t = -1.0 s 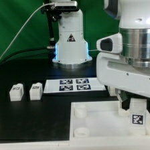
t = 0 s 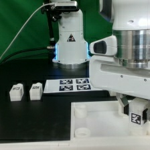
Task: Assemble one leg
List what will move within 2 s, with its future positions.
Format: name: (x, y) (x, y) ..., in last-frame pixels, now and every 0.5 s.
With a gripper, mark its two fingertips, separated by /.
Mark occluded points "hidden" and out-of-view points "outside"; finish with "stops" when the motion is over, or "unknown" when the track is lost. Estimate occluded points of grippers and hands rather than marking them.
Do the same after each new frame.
white square tabletop with sockets: (112, 120) (110, 119) (109, 118) (109, 119) (110, 120)
robot gripper: (126, 114)/(145, 119) (132, 112)/(137, 120) (136, 109)/(131, 118) (137, 101)/(137, 108) (138, 97)/(140, 102)

